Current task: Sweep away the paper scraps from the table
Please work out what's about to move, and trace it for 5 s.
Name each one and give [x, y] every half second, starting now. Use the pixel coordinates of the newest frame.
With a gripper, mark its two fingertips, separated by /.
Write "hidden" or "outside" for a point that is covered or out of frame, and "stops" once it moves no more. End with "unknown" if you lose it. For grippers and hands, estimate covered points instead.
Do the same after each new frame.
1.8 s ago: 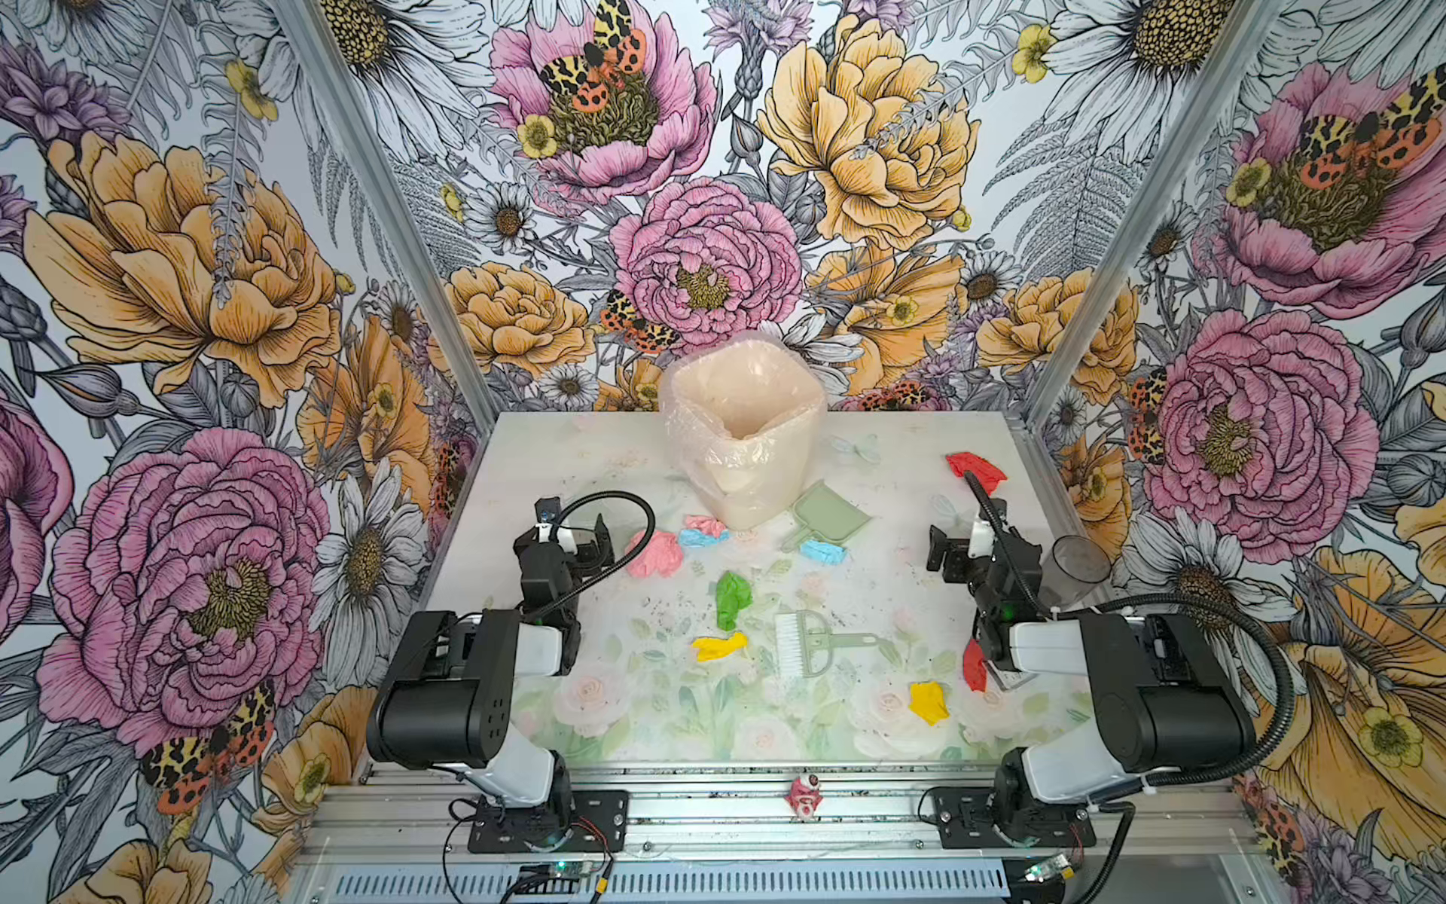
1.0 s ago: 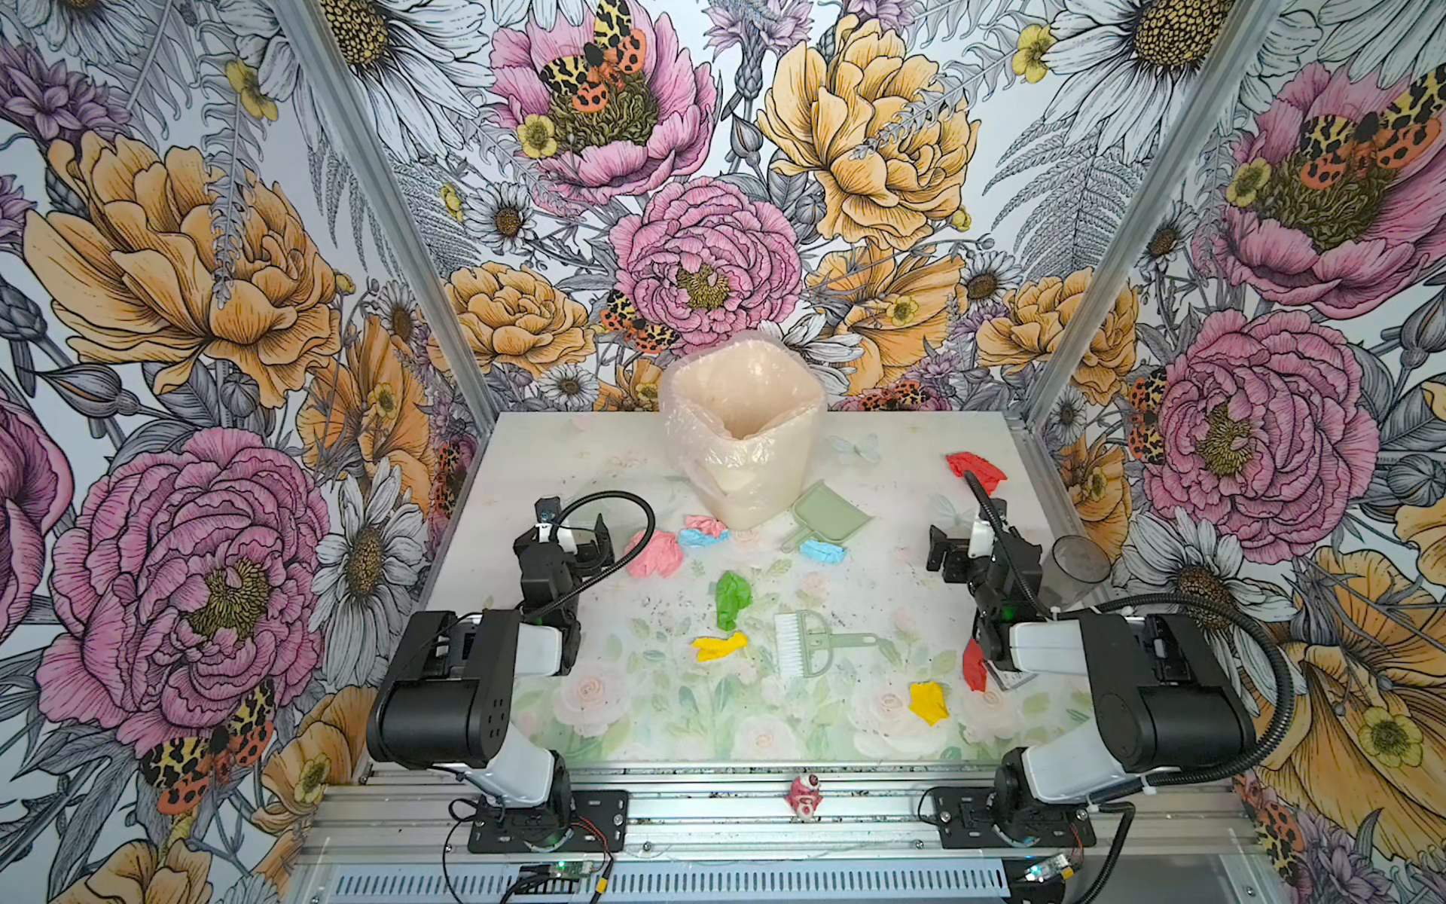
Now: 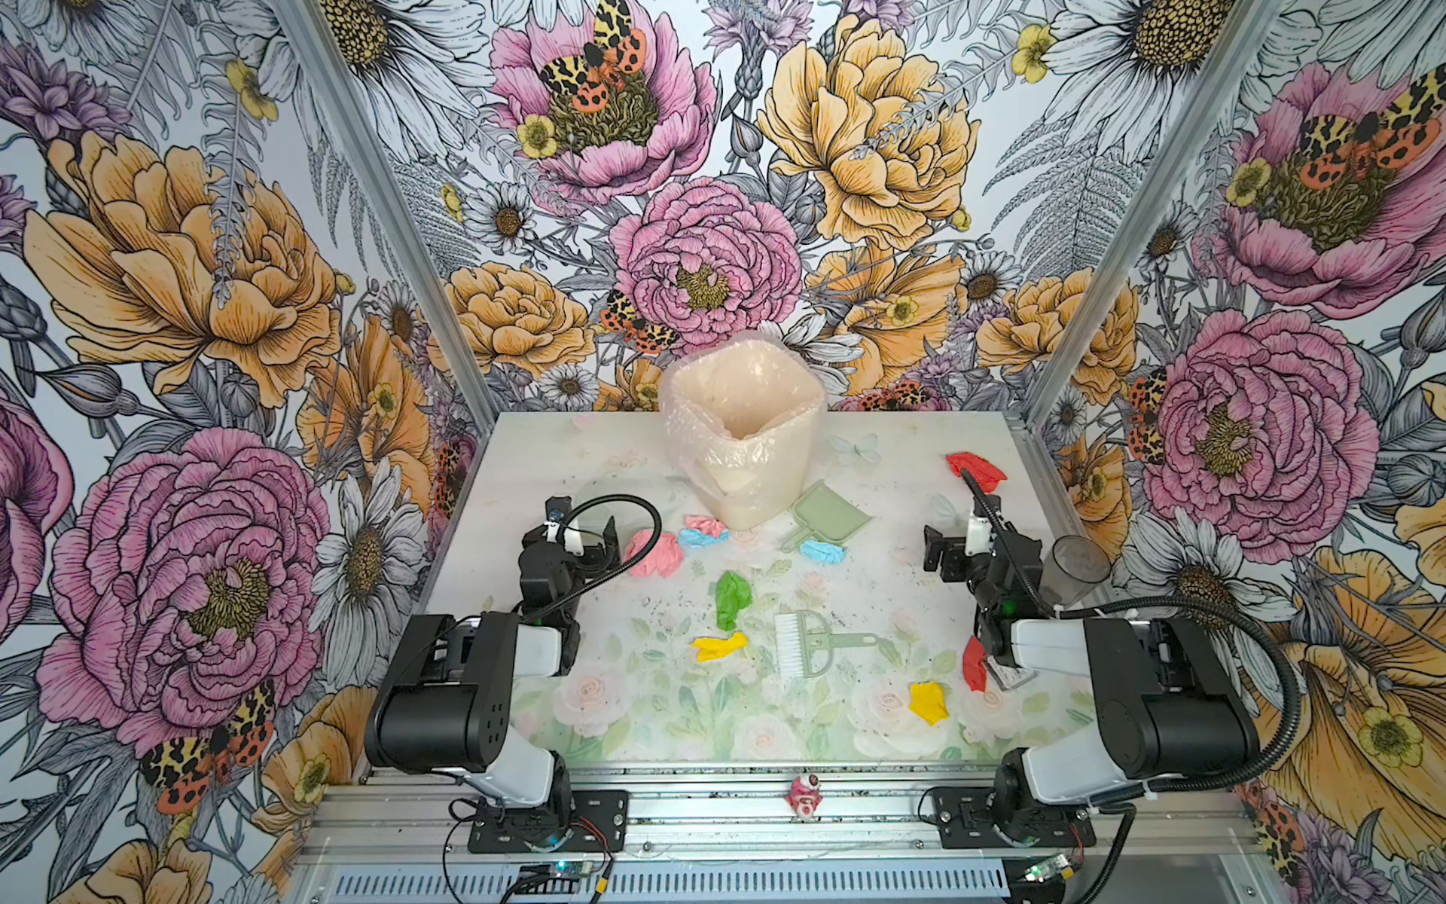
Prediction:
robot's left gripper: [557, 521]/[612, 521] [604, 483]/[658, 501] [734, 529]/[771, 579] [781, 560]/[805, 615] [804, 583]/[819, 638] [822, 611]/[829, 656] [818, 628]/[822, 667] [819, 630]/[823, 665] [819, 631]/[822, 660] [817, 632]/[818, 645] [813, 624]/[814, 636]
robot's right gripper: [929, 528]/[985, 527] [919, 494]/[973, 485] [892, 535]/[937, 521] [892, 539]/[937, 526] [891, 545]/[935, 533] [894, 552]/[940, 540] stops

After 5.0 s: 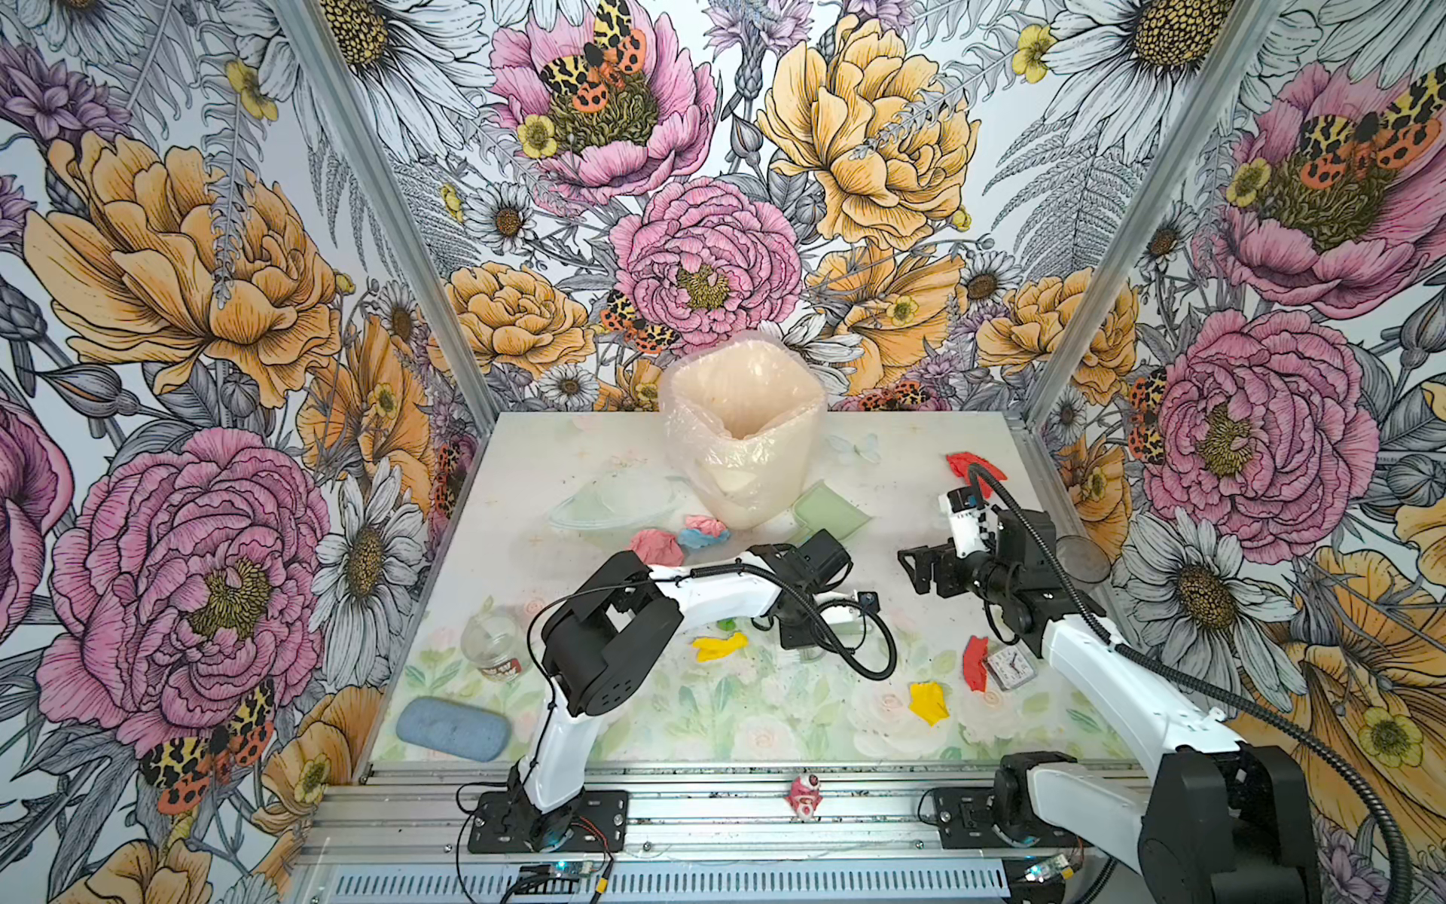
green hand brush: [820, 628] [807, 601] [798, 581] stops
robot's left gripper: [813, 624]/[814, 636] [800, 612]/[802, 624] [806, 580]/[808, 592] stops
robot's right gripper: [900, 555]/[948, 543] [891, 559]/[936, 546] [868, 541]/[899, 524] [851, 535]/[864, 513] [829, 555]/[836, 526] [817, 565]/[825, 533] [815, 568]/[823, 538] [810, 571]/[816, 549] stops

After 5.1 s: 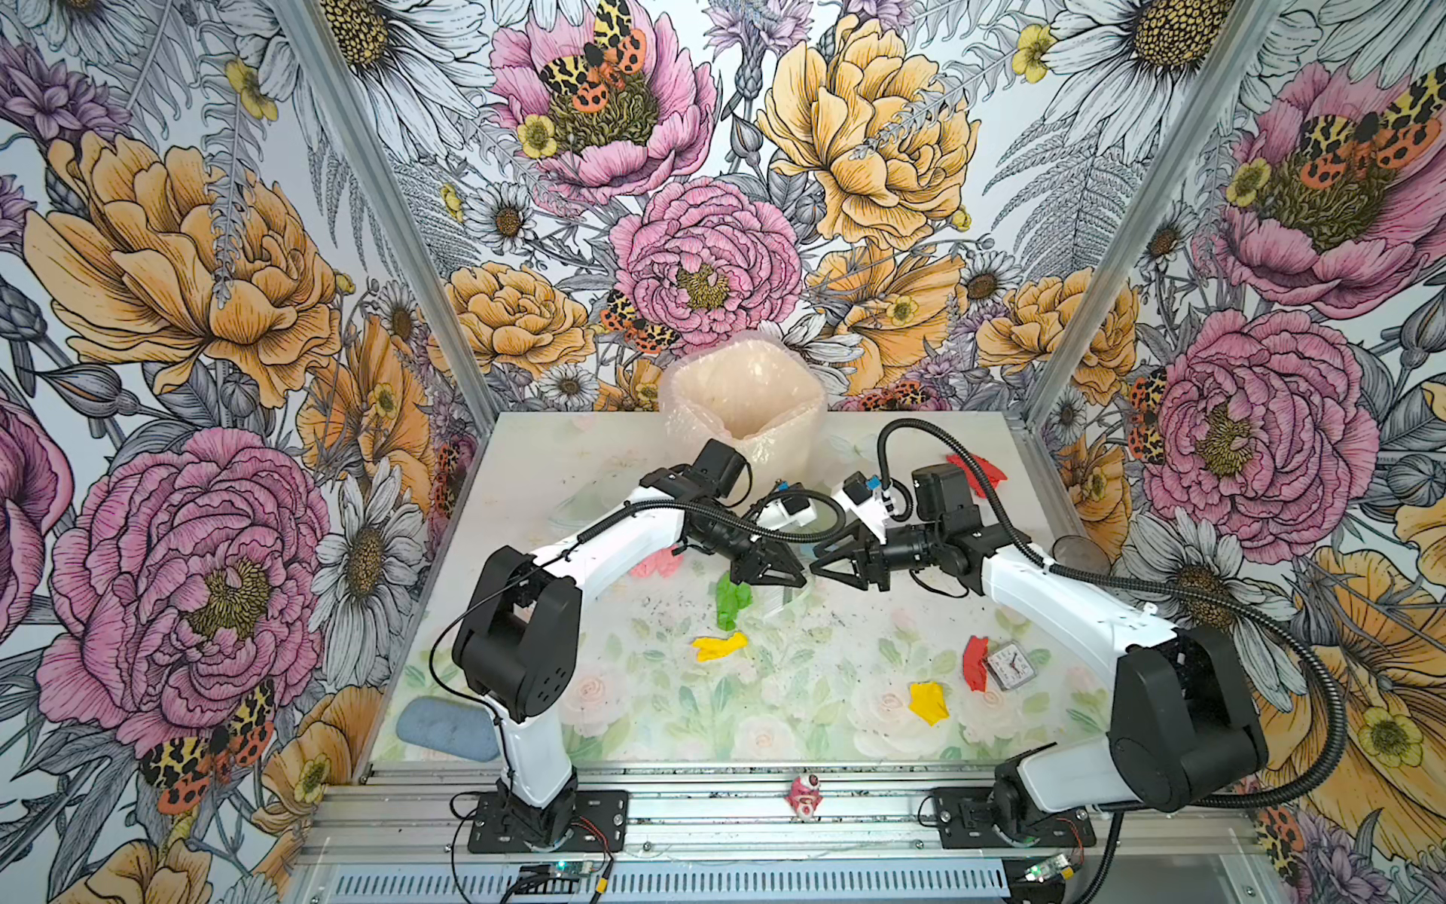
green hand brush: [793, 572] [793, 570] [795, 571] [795, 572] [795, 572] [795, 572] [795, 572] [795, 572] [797, 572] [810, 565] [828, 544]
robot's left gripper: [802, 573]/[803, 582] [797, 569]/[798, 578] [800, 581]/[801, 589] [799, 583]/[800, 591] [799, 583]/[800, 591] [799, 578]/[800, 586] [799, 578]/[800, 587] [799, 578]/[800, 587] [795, 565]/[799, 592] [764, 546]/[780, 589] [699, 529]/[742, 561]
robot's right gripper: [811, 569]/[815, 553] [811, 572]/[815, 557] [813, 577]/[817, 563] [813, 580]/[817, 567] [814, 580]/[817, 568] [813, 581]/[816, 569] [813, 580]/[816, 570] [814, 580]/[815, 573] [813, 581]/[815, 574] [819, 574]/[821, 567] [838, 554]/[843, 549]

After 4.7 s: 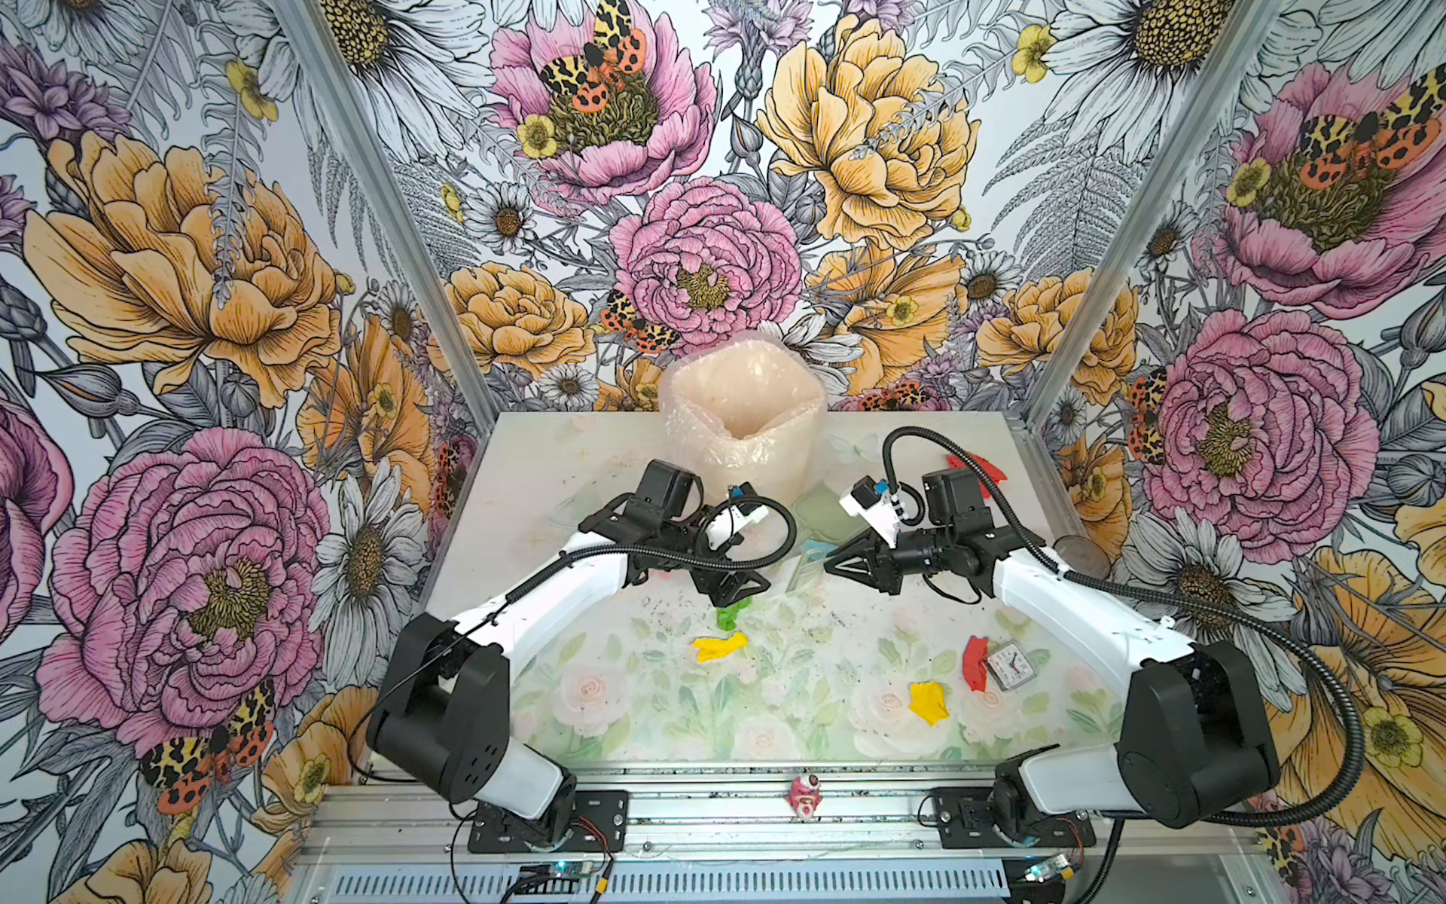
green hand brush: [818, 560] [835, 532] [852, 509] [854, 501] [839, 507] [835, 515] [836, 521] [854, 518] [864, 522] stops
robot's left gripper: [742, 542]/[766, 585] [673, 522]/[724, 540] [703, 541]/[753, 558] [738, 532]/[783, 553] [748, 545]/[791, 567] [751, 549]/[794, 571] [763, 562]/[806, 588] [764, 557]/[805, 577] [766, 549]/[799, 564] stops
robot's right gripper: [827, 566]/[830, 559] [850, 537]/[857, 532] [886, 499]/[897, 496] [869, 499]/[880, 497] [846, 512]/[856, 508] [842, 534]/[850, 529] [851, 528]/[859, 523] [868, 517]/[877, 514] [881, 522]/[891, 518] stops

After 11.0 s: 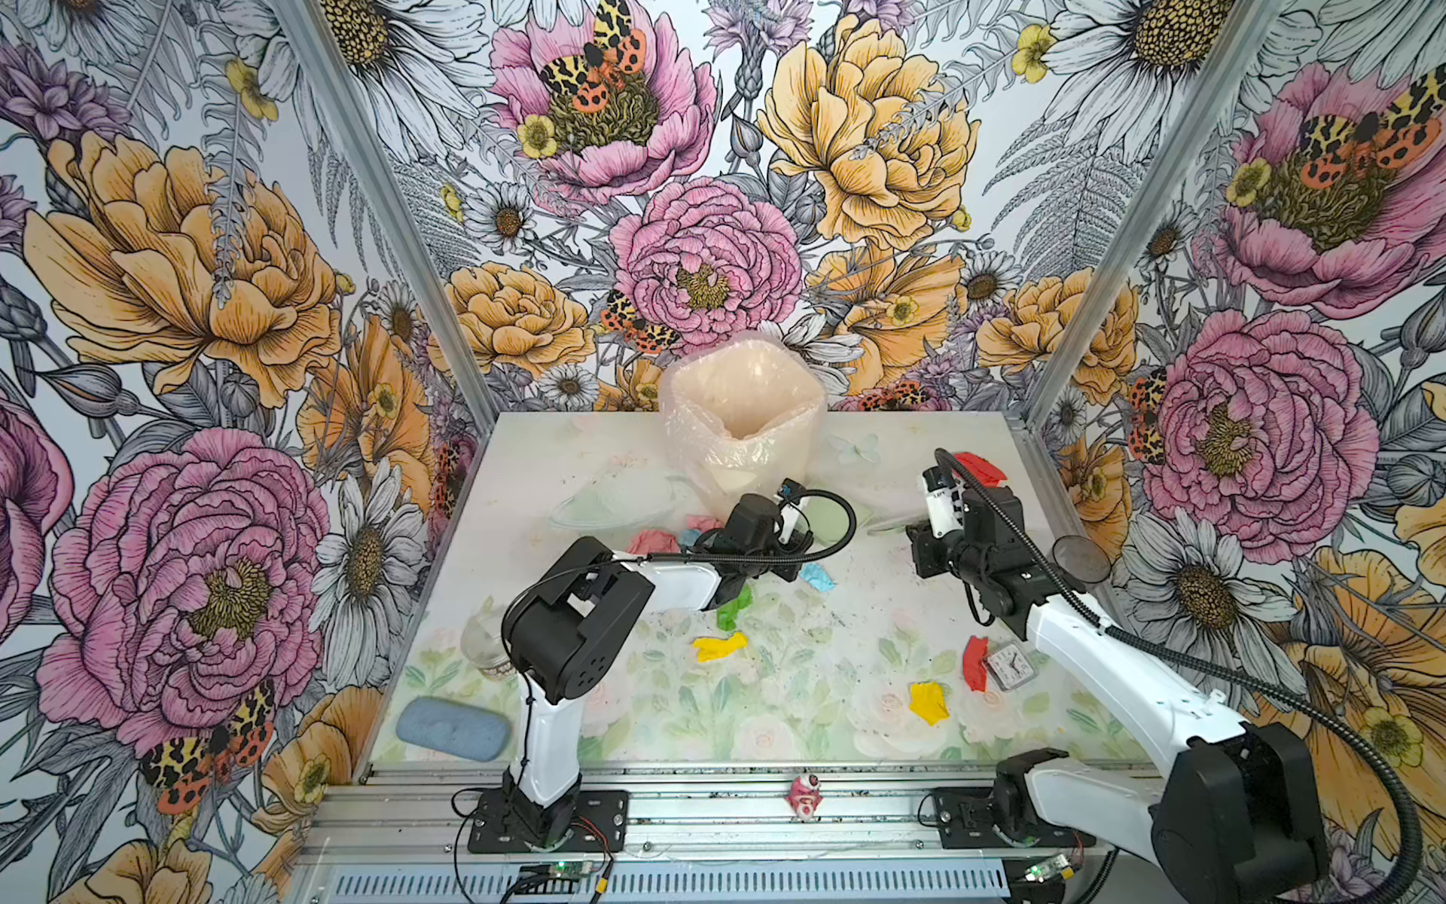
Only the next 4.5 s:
green hand brush: [897, 522] [899, 514] [895, 516] [853, 518] [785, 520] [718, 528] [685, 529] [667, 546] [702, 557] [776, 542]
green dustpan: [820, 527] [808, 544] [765, 569] [722, 592] [691, 604] [659, 610] stops
large pink paper scrap: [653, 554] [653, 554] [653, 554] [653, 554] [653, 554] [653, 554] [653, 554] [657, 556] [680, 563] [730, 563]
small pink and blue paper scrap: [703, 531] [703, 531] [703, 531] [703, 531] [703, 531] [703, 531] [703, 531] hidden hidden [780, 554]
robot's left gripper: [803, 537]/[811, 541] [788, 555]/[796, 560] [753, 585]/[761, 590] [704, 614]/[714, 617] [668, 631]/[679, 631] [639, 643]/[650, 643] stops
robot's right gripper: [910, 529]/[921, 526] [913, 519]/[924, 516] [905, 518]/[916, 515] [863, 534]/[872, 529] [794, 514]/[801, 509] [735, 535]/[742, 528] [695, 533]/[703, 526] [672, 545]/[679, 538] [718, 577]/[725, 570] [808, 553]/[817, 546]

